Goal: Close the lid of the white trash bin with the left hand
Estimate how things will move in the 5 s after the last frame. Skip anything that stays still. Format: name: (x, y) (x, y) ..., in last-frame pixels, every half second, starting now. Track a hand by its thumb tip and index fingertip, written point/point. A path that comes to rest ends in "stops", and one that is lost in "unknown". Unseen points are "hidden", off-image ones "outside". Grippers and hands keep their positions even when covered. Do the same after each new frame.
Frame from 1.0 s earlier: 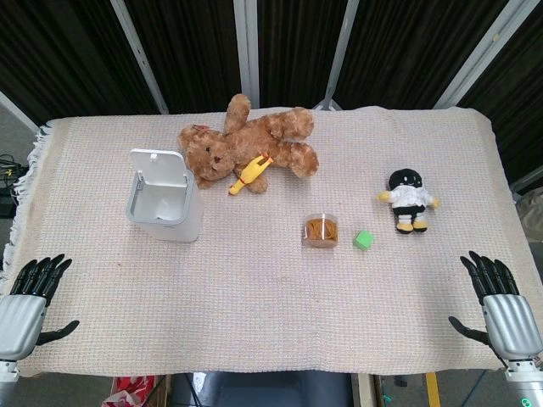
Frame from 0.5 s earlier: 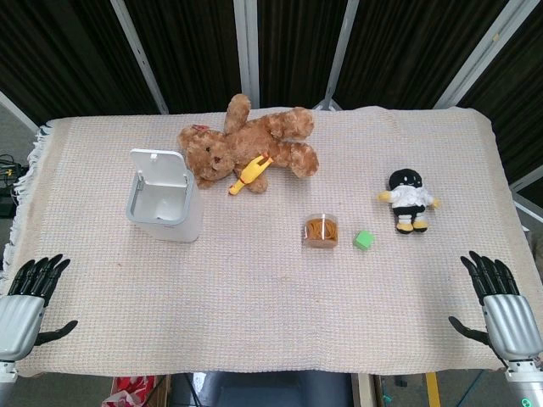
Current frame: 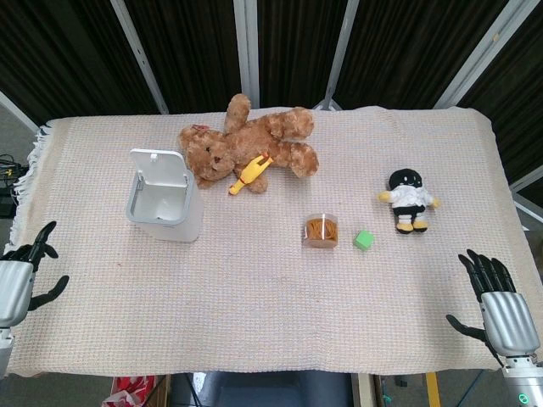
white trash bin lid: (160, 167) (160, 167) (161, 167) (161, 169) (160, 175) (160, 184) (160, 193) stops
left robot hand: (67, 276)/(55, 222) (88, 209)/(87, 163) (120, 169)/(129, 135) (148, 163)/(159, 145) (152, 172)/(162, 163) (140, 193)/(153, 187) (147, 210)/(160, 199) (148, 216)/(162, 204) (148, 213)/(162, 197) (139, 228)/(148, 188) (124, 259)/(127, 192)
right robot hand: (447, 316)/(459, 255) (445, 314)/(459, 253) (445, 314)/(460, 252) (447, 314)/(462, 253) (448, 315)/(464, 254) (449, 317)/(465, 255) (448, 318)/(462, 256) (449, 318)/(464, 256) (449, 318)/(464, 256) (452, 317)/(468, 255) (456, 316)/(473, 254)

